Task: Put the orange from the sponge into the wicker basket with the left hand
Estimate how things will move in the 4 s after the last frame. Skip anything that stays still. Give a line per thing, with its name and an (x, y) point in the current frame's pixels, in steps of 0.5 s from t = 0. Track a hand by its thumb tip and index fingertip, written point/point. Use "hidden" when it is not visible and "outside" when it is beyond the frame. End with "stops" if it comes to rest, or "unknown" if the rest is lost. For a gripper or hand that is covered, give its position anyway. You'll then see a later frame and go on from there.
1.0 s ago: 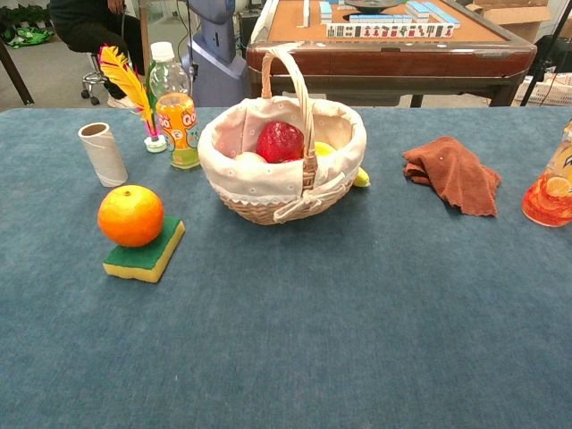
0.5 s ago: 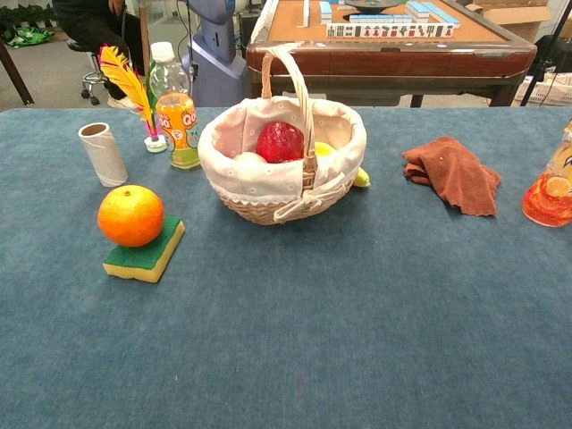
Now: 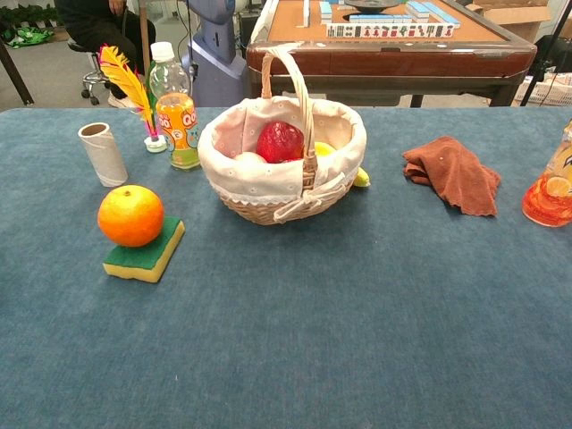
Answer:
orange: (130, 215) (130, 215) (130, 215) (132, 211) (132, 169) (154, 110) (207, 106) (238, 131) (258, 159)
left robot hand: outside (44, 230)/(106, 132) (93, 238)/(145, 164) (117, 237)/(157, 176) (124, 195)/(149, 141) (151, 137)/(166, 77) (204, 132)/(218, 71) (217, 136)/(229, 63) (210, 137)/(220, 45)

